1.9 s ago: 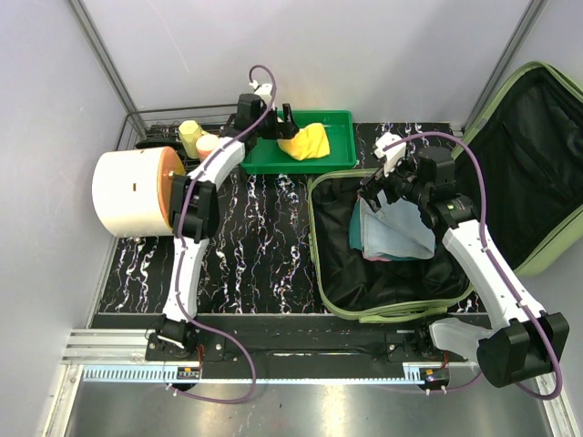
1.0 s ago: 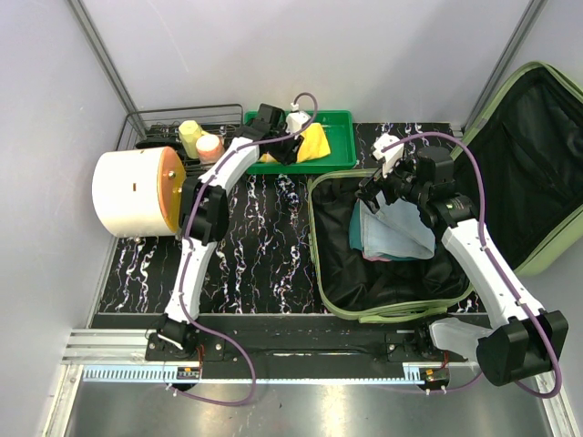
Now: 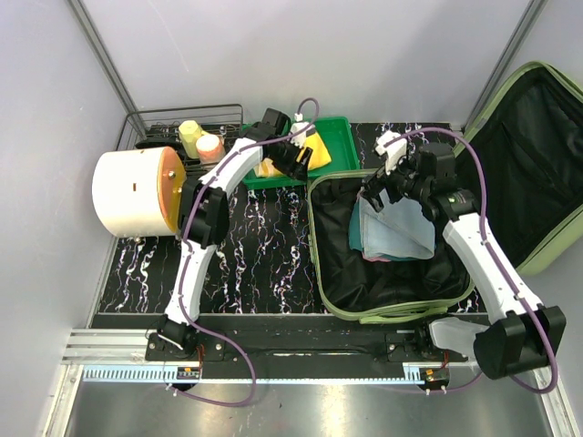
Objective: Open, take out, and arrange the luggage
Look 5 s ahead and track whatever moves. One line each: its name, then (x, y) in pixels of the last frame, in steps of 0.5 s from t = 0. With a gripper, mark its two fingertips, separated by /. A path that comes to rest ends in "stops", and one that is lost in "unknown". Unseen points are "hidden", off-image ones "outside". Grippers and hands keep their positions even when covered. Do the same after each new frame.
light blue denim garment: (396, 228) (396, 226) (396, 224) (395, 224) (395, 224) (394, 223) (396, 222) (396, 221) (396, 219) stops
robot's left gripper: (293, 171)/(305, 179) (288, 118)/(305, 132) (282, 134)/(299, 144) (281, 134)/(299, 143) (282, 134)/(299, 143) (282, 134)/(299, 143) (281, 139)/(298, 147) (281, 140)/(298, 148) (281, 140)/(299, 148) (287, 159)/(300, 174) (338, 182)/(338, 216)
robot's right gripper: (362, 192)/(385, 171) (376, 203)/(393, 190) (377, 214)/(386, 205) (386, 206)/(386, 206) (372, 225)/(385, 209) (384, 210)/(384, 210) (377, 243)/(379, 237) (374, 267)/(377, 237) (378, 243)/(380, 231) (379, 225)/(379, 225) (382, 215)/(382, 215)

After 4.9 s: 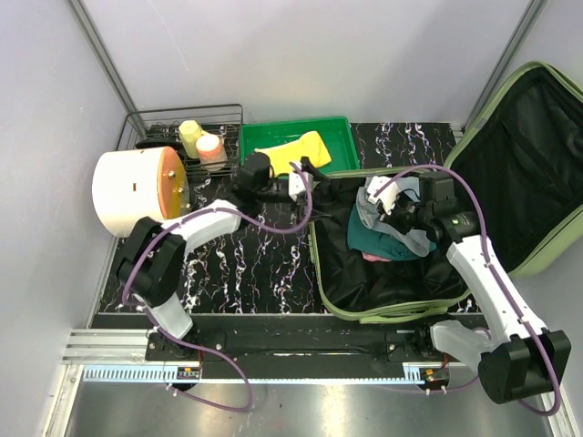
light blue denim garment: (395, 214) (394, 216) (395, 217) (391, 216) (380, 205) (337, 149) (311, 132) (304, 144) (294, 152) (287, 157) (291, 158)
robot's left gripper: (330, 181)/(331, 214) (374, 195)/(370, 228) (382, 195)/(379, 223) (378, 202)/(377, 207) (370, 179)/(370, 183) (322, 105)/(324, 109) (288, 112)/(289, 115) (281, 137)/(282, 141) (272, 145)/(269, 170) (287, 107)/(300, 130) (304, 146)/(317, 159)
robot's right gripper: (381, 215)/(381, 215) (385, 220)/(385, 220) (387, 224)/(387, 224) (388, 226)/(388, 226) (386, 213)/(410, 185) (403, 180)/(438, 159) (394, 181)/(427, 160) (393, 181)/(425, 160) (392, 183)/(424, 161) stops

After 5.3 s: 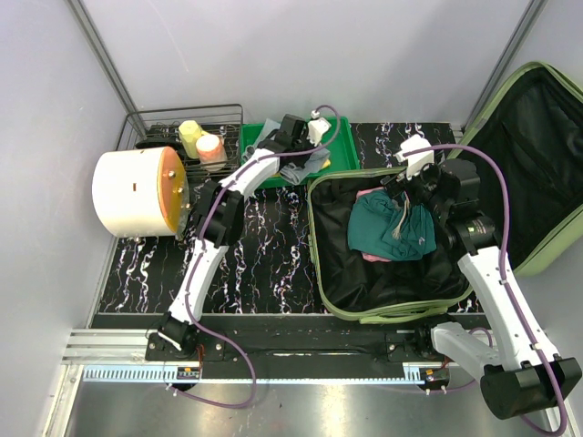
light blue denim garment: (289, 153) (296, 151) (301, 150) stops
teal drawstring shorts: (391, 226) (391, 226) (391, 226) (391, 226) (390, 224) (387, 217) (384, 204) (375, 196) (353, 197) (341, 201) (338, 206)
robot's left gripper: (306, 157)/(306, 157) (314, 122)/(318, 122) (291, 129)/(311, 135) (271, 119)/(291, 136) (271, 140)/(289, 155) (271, 141)/(289, 156) (271, 140)/(289, 154) (286, 158)/(301, 156) (290, 173)/(303, 167) (309, 176)/(319, 170) (304, 193)/(318, 186)
robot's right gripper: (389, 184)/(420, 164) (388, 184)/(419, 165) (387, 186)/(417, 166) (375, 231)/(392, 211) (380, 260)/(387, 235) (386, 249)/(387, 237) (385, 205)/(385, 204) (359, 176)/(359, 176) (331, 173)/(331, 173) (311, 181)/(325, 179) (322, 179)/(335, 176)

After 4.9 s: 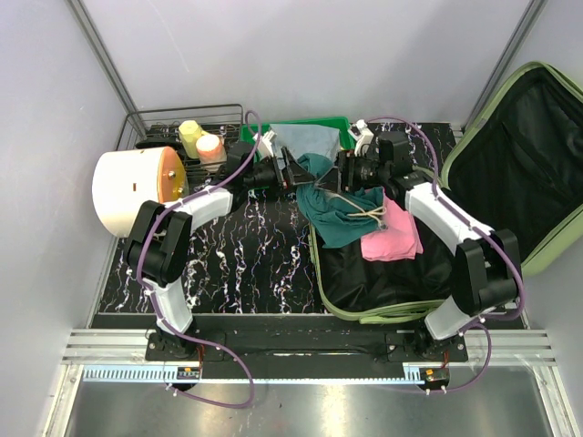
teal drawstring shorts: (337, 206) (341, 197) (347, 164) (333, 143) (314, 145) (310, 147) stops
robot's left gripper: (303, 187)/(316, 179) (322, 180)/(322, 180) (341, 149)/(342, 149) (305, 123)/(306, 123) (277, 136)/(278, 136) (260, 132)/(278, 140) (256, 102)/(275, 117) (290, 151)/(303, 170) (289, 141)/(303, 161) (294, 137)/(307, 159) (324, 152)/(330, 181)
robot's right gripper: (316, 185)/(329, 182) (342, 171)/(358, 167) (370, 164)/(397, 159) (385, 164)/(415, 160) (382, 168)/(411, 164) (377, 186)/(403, 179) (381, 220)/(405, 214) (397, 210)/(423, 208) (394, 212)/(412, 213) (397, 205)/(397, 205) (393, 205)/(393, 205)

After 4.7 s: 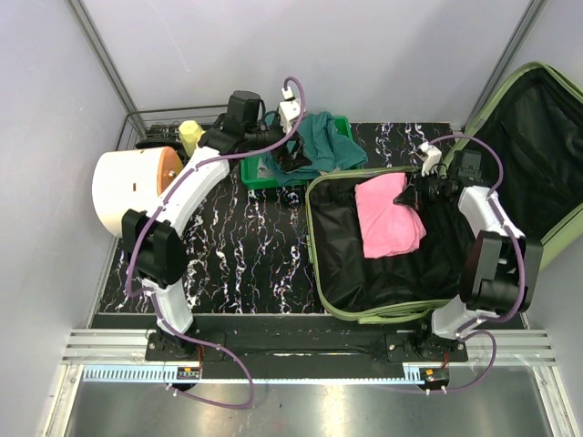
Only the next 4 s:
pink cloth: (388, 217) (382, 221) (378, 222) (374, 182) (349, 119) (302, 136) stops
robot's left gripper: (302, 139)/(313, 162) (342, 166)/(343, 195) (360, 198)/(360, 214) (370, 176)/(370, 178) (313, 116)/(314, 116) (275, 144)/(288, 144) (246, 116)/(271, 126) (221, 123)/(249, 137) (220, 188)/(247, 199)
robot's right gripper: (397, 201)/(397, 201) (389, 207)/(389, 207) (383, 212)/(383, 212) (385, 207)/(408, 188) (401, 193)/(431, 184) (398, 189)/(427, 182) (396, 185)/(425, 177) (393, 171)/(420, 162) (385, 181)/(410, 177)

